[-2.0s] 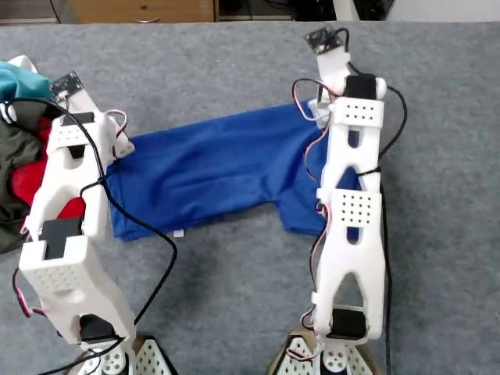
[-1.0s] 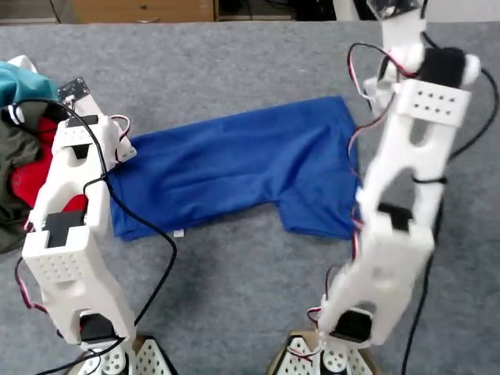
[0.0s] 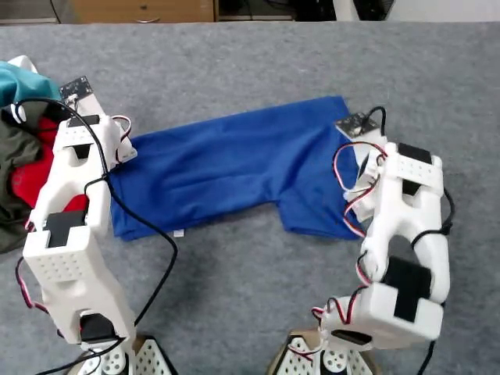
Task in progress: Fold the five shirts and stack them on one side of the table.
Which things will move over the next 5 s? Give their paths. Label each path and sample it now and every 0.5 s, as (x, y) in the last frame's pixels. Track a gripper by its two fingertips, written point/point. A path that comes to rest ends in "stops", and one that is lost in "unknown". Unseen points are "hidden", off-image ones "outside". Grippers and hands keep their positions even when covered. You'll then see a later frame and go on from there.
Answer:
right gripper: (356, 221)/(366, 219) (365, 219)/(375, 217) (349, 223)/(358, 220) (361, 228)/(371, 225) (365, 223)/(374, 218) (358, 233)/(367, 218) (340, 241)/(350, 213) (330, 236)/(337, 217) (330, 219)/(335, 209) (333, 198)/(337, 189) (314, 166)/(317, 157)

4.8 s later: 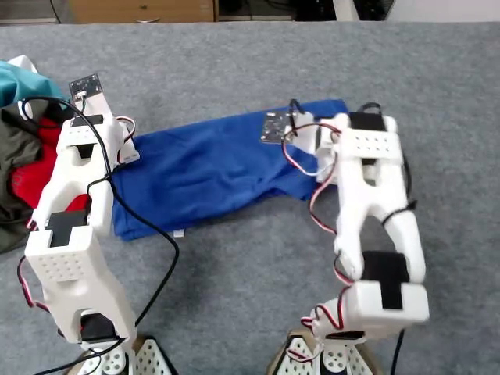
blue shirt: (234, 165) (230, 164) (228, 165) (228, 165) (228, 165) (228, 165) (228, 165) (228, 165) (228, 165) (226, 166) (221, 167)
left gripper: (122, 163)/(112, 167) (122, 163)/(112, 167) (122, 163)/(112, 167) (122, 163)/(112, 167) (122, 162)/(112, 166) (119, 165)/(108, 169) (114, 193)/(102, 197) (119, 194)/(102, 200) (124, 195)/(102, 203) (123, 189)/(104, 196) (118, 172)/(104, 178)
right gripper: (323, 177)/(327, 168) (301, 150)/(303, 140) (303, 136)/(312, 110) (331, 140)/(344, 126) (329, 147)/(340, 138) (352, 120)/(363, 115) (371, 123)/(382, 121) (371, 122)/(382, 119) (371, 120)/(382, 118) (375, 119)/(386, 117) (385, 118)/(396, 117)

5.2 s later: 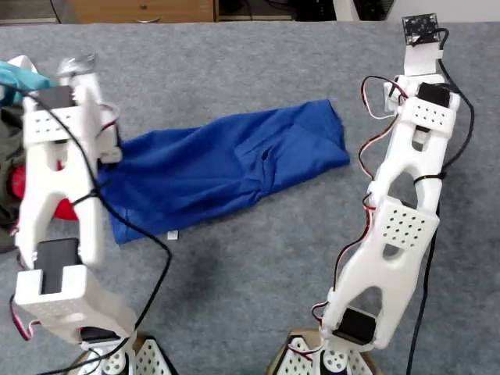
left gripper: (116, 166)/(104, 170) (116, 171)/(99, 178) (116, 177)/(95, 185) (118, 173)/(95, 182) (121, 161)/(99, 172) (123, 150)/(102, 162) (122, 151)/(103, 163) stops
right gripper: (389, 118)/(400, 117) (383, 116)/(395, 115) (377, 114)/(390, 113) (367, 116)/(379, 114) (353, 120)/(364, 117) (340, 124)/(350, 120) (306, 143)/(316, 137) (273, 162)/(283, 155) (239, 180)/(249, 172) (252, 191)/(262, 183) (258, 188)/(268, 181)

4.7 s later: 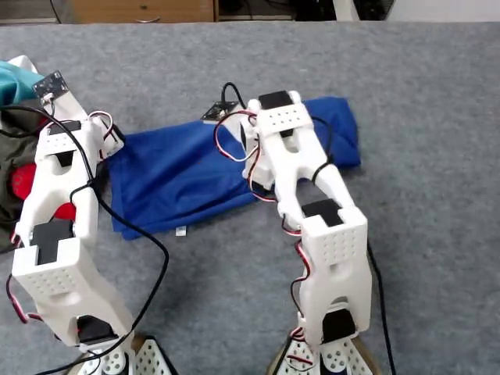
left gripper: (120, 154)/(104, 164) (120, 154)/(104, 164) (120, 154)/(104, 164) (120, 154)/(104, 164) (120, 154)/(104, 164) (127, 155)/(106, 167) (129, 154)/(106, 167) (123, 171)/(99, 184) (126, 178)/(101, 190) (132, 182)/(106, 192) (136, 182)/(109, 191)
right gripper: (262, 192)/(273, 185) (254, 185)/(265, 178) (264, 189)/(274, 182) (290, 167)/(300, 160) (319, 137)/(329, 132) (333, 134)/(343, 130) (344, 123)/(355, 119) (374, 122)/(386, 120) (381, 123)/(392, 122) stops

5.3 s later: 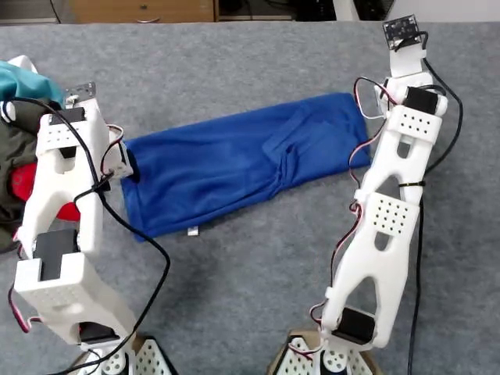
blue shirt: (237, 164) (237, 164) (238, 164) (245, 160) (256, 155) (272, 150) (288, 146) (302, 142) (306, 140) (308, 140) (310, 141)
left gripper: (137, 179)/(108, 187) (143, 189)/(117, 195) (144, 189)/(128, 193) (157, 174)/(147, 176) (185, 153)/(175, 155) (234, 149)/(224, 150) (283, 145)/(273, 146) (325, 143)/(316, 145) (334, 145)/(323, 148) (307, 123)/(288, 130) (275, 104)/(249, 115)
right gripper: (380, 124)/(391, 123) (380, 124)/(391, 123) (380, 124)/(391, 123) (393, 125)/(405, 124) (413, 125)/(424, 126) (420, 127)/(431, 128) (427, 128)/(438, 130) (432, 130)/(443, 131) (432, 130)/(443, 131) (432, 130)/(443, 131) (417, 128)/(427, 128)

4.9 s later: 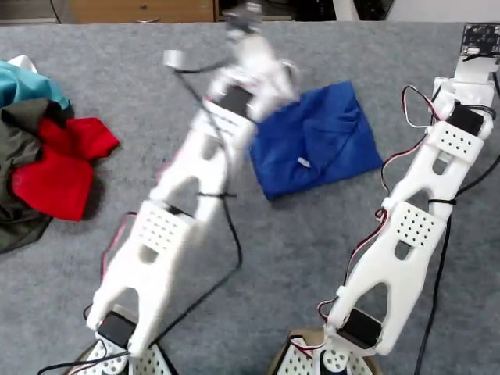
left gripper: (286, 105)/(261, 115) (229, 103)/(202, 115) (220, 103)/(192, 117) (220, 103)/(192, 117) (223, 104)/(196, 118) (224, 103)/(196, 117) (228, 106)/(202, 117) (255, 113)/(228, 123) (272, 124)/(249, 131) (257, 142)/(246, 144) (258, 134)/(241, 138)
right gripper: (432, 130)/(443, 131) (355, 119)/(365, 117) (303, 130)/(313, 124) (303, 141)/(313, 134) (341, 150)/(352, 145) (383, 148)/(393, 145) (414, 171)/(424, 169) (385, 154)/(399, 151) (360, 144)/(376, 141) (358, 155)/(369, 153) (369, 144)/(383, 142)

